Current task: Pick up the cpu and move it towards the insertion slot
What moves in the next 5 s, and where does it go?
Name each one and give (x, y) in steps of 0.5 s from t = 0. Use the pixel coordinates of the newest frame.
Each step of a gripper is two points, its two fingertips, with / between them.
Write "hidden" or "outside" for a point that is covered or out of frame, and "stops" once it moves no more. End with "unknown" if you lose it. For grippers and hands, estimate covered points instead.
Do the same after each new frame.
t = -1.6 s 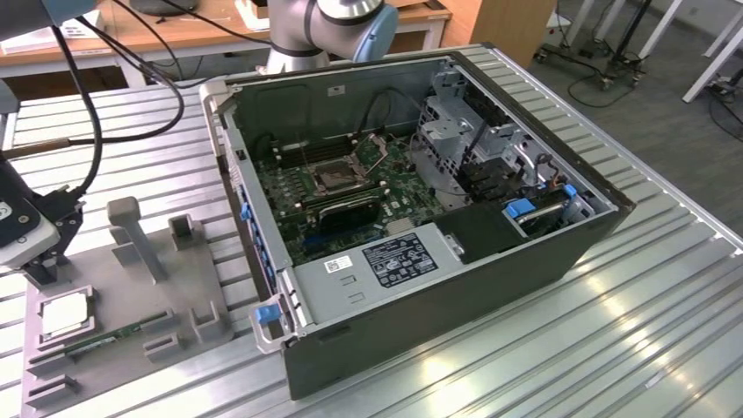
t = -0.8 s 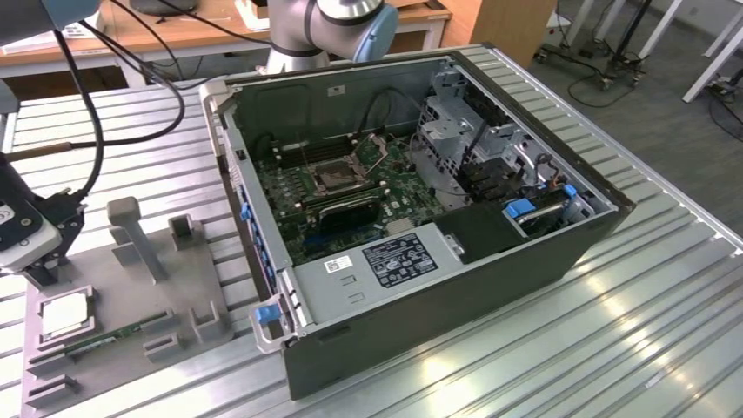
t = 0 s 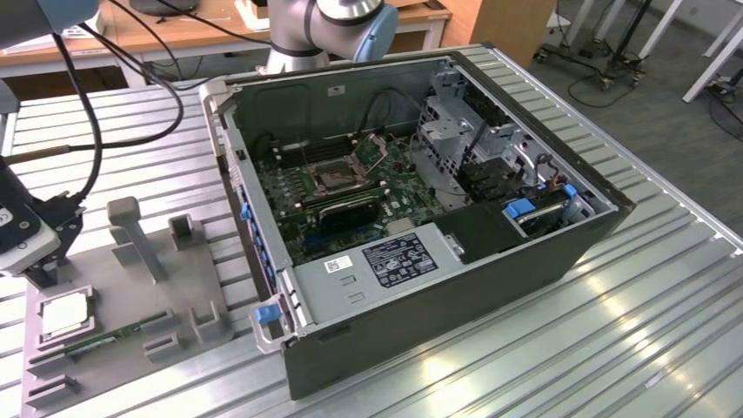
gripper: (114, 329)/(114, 329) (113, 330)/(113, 330) (113, 330)/(113, 330) (114, 331)/(114, 331) (115, 332)/(115, 332) (116, 333)/(115, 334) (114, 335)/(113, 335) (114, 337)/(113, 337) (115, 339)/(114, 339) (116, 342)/(115, 343) (116, 346)/(116, 347)

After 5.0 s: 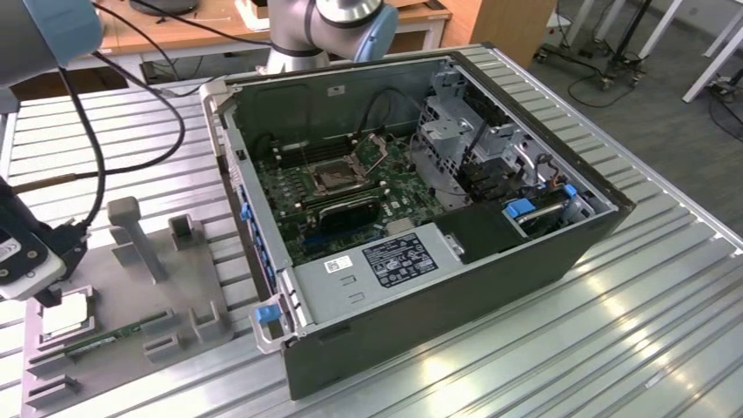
gripper: (116, 346)/(116, 347) (117, 351)/(117, 351) (119, 354)/(118, 354) (120, 356)/(119, 356) (120, 356)/(119, 357) (120, 357)/(120, 358) (120, 357)/(120, 358) (121, 358)/(120, 358) (121, 359)/(121, 359) (121, 359)/(121, 359) (127, 357)/(115, 361)

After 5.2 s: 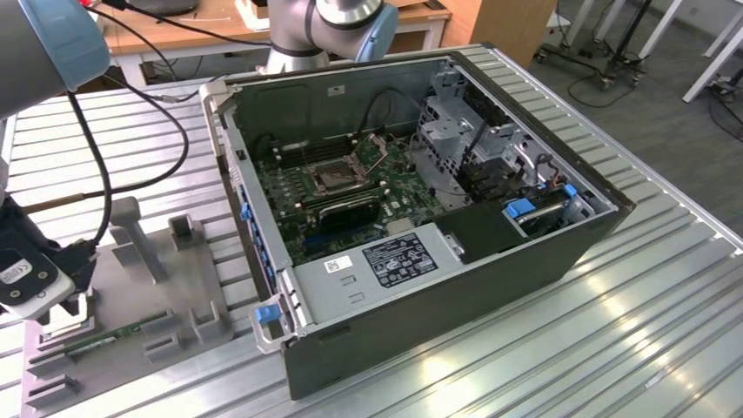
gripper: (130, 356)/(112, 362) (139, 352)/(102, 365) (142, 350)/(97, 366) stops

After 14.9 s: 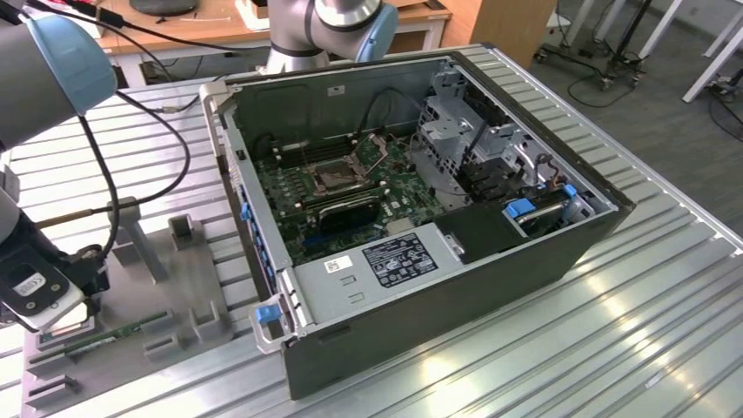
silver square CPU: (65, 313) (65, 313) (65, 313) (65, 313) (65, 313) (64, 312) (63, 311) (60, 308) (57, 305) (54, 301) (53, 300)

